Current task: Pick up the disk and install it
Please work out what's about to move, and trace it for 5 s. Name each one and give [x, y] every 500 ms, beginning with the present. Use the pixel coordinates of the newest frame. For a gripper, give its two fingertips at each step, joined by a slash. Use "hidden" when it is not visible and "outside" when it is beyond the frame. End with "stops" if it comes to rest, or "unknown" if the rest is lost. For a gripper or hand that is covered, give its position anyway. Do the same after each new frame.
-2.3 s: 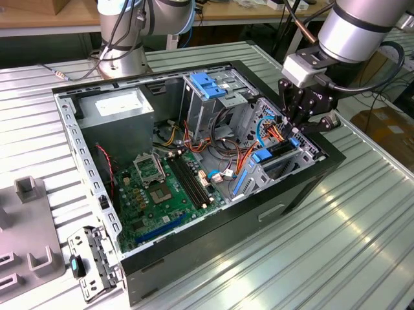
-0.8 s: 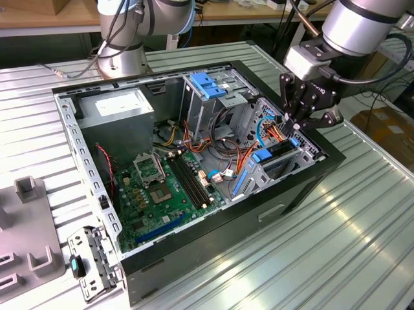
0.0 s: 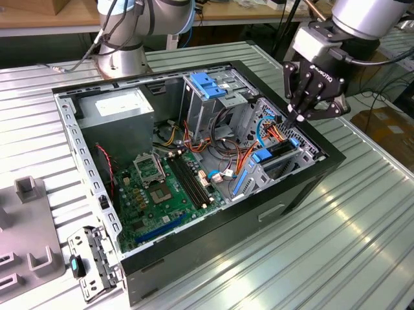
gripper: [292, 124]/[292, 124] [284, 114]/[285, 114] [283, 113]/[283, 113] [280, 110]/[280, 110] [279, 110]/[279, 111] [281, 112]/[281, 112] [277, 110]/[283, 114] [278, 112]/[283, 116] [277, 114]/[282, 117] [278, 116]/[283, 119] [278, 118]/[284, 121]

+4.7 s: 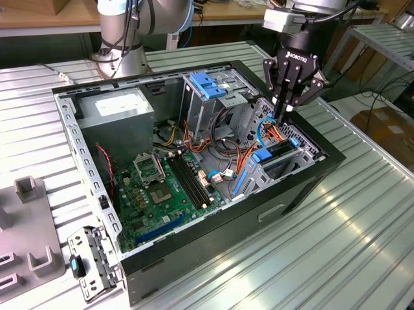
gripper: [278, 117]/[284, 120] [278, 118]/[284, 121] [277, 118]/[286, 123] [278, 120]/[286, 125] [280, 123]/[282, 124] [280, 123]/[282, 125] [275, 122]/[277, 124] [275, 124]/[277, 126] [278, 128]/[280, 129] stops

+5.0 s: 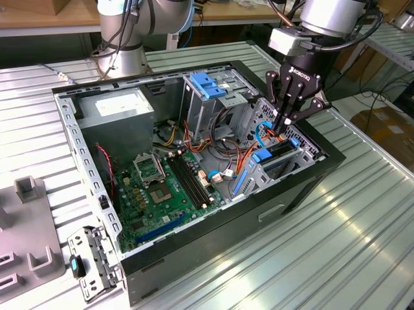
gripper: [279, 129]/[281, 130] [279, 129]/[281, 131] [278, 130]/[281, 132] [277, 129]/[279, 131] [278, 131]/[280, 133] [279, 133]/[281, 135] [280, 135]/[282, 137] [280, 137]/[282, 139] stops

